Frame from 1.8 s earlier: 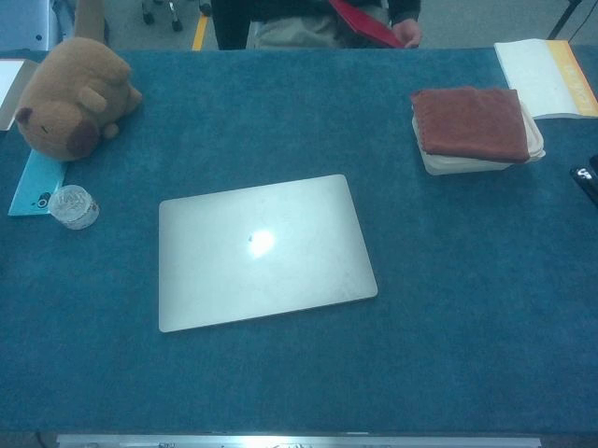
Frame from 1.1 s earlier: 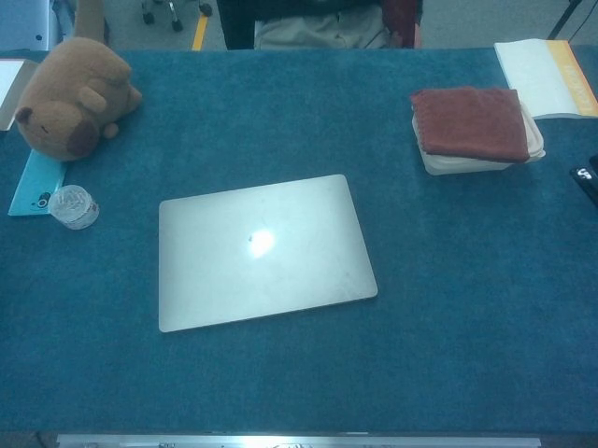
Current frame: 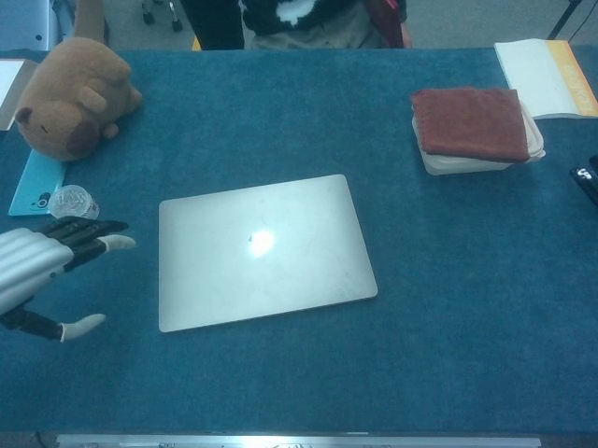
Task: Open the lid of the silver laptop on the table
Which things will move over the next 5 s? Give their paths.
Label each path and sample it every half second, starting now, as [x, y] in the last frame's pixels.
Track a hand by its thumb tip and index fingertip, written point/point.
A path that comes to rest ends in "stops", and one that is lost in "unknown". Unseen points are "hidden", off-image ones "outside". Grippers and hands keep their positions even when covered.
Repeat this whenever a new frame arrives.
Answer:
silver laptop: [263, 252] [263, 252] [263, 252] [263, 252] [263, 251] [269, 240] [271, 229] [273, 220] [275, 213] stops
left robot hand: [104, 317]/[134, 245] [150, 334]/[190, 264] [192, 335]/[235, 268] [202, 333]/[244, 269] [206, 330]/[248, 266] [224, 315]/[264, 249] [221, 299]/[260, 236] [220, 286]/[259, 224] [221, 274]/[258, 213] [216, 264]/[253, 203] [141, 226]/[170, 154]

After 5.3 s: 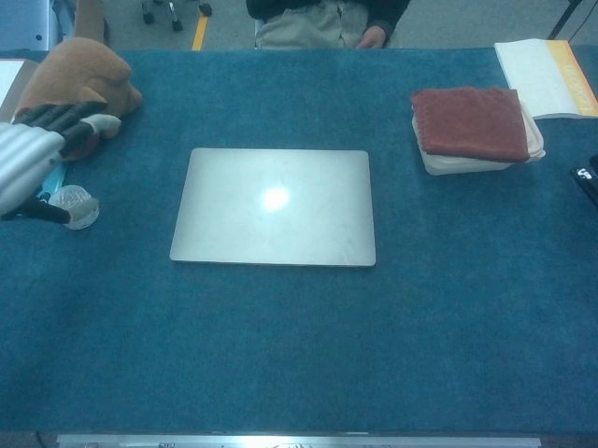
silver laptop: [277, 208] [277, 208] [277, 208] [277, 208] [277, 208] [277, 208] [277, 208] [277, 205] [276, 196] [276, 187] [275, 181]
left robot hand: [96, 203]/[120, 124] [27, 172]/[32, 77] outside outside outside outside outside outside outside outside [0, 261]/[13, 201]
right robot hand: outside [503, 168]/[484, 49] [408, 222]/[365, 101] [337, 252]/[278, 154] [289, 262]/[228, 175] [263, 272]/[205, 194] [260, 270]/[205, 194] [259, 265]/[208, 193] [257, 249]/[209, 184] [254, 231]/[200, 164] [250, 213]/[194, 146]

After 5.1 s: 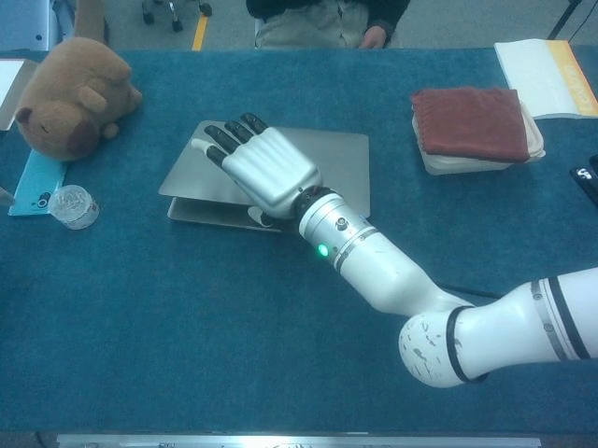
silver laptop: [275, 180] [278, 175] [279, 171] [281, 167] [282, 164] [282, 164] [282, 163] [282, 163] [282, 165] [282, 158] [283, 127]
left robot hand: [0, 261]/[13, 201] [27, 279]/[80, 219] [68, 289]/[131, 229] [105, 289]/[170, 236] [127, 290]/[192, 243] [145, 284]/[210, 240] [166, 268]/[227, 225] [175, 262]/[232, 220] [174, 266]/[231, 225] [175, 267]/[233, 226] [178, 268]/[236, 227]
right robot hand: [249, 210]/[192, 142] [253, 198]/[197, 128] [254, 184]/[199, 114] [258, 170]/[206, 100] [262, 161]/[211, 89] [262, 156]/[213, 82] [261, 151]/[214, 76] [265, 150]/[219, 75] [273, 140]/[230, 64] [284, 111]/[244, 34] [300, 59]/[268, 0]

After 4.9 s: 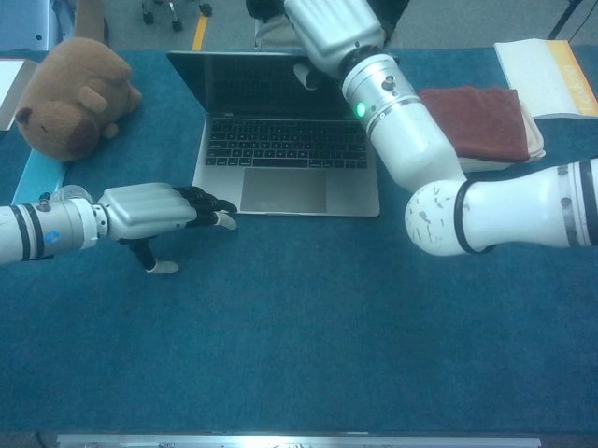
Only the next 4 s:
silver laptop: [283, 132] [284, 113] [285, 107] stops
left robot hand: [178, 268]/[235, 227] [179, 268]/[237, 227] [180, 269]/[238, 228] [176, 263]/[234, 221] [152, 231]/[210, 182] [87, 168]/[127, 98] outside outside outside
right robot hand: [296, 67]/[262, 0] [317, 28]/[293, 0] [346, 2]/[326, 0] [379, 0]/[357, 0] [394, 0]/[369, 0] outside outside outside outside

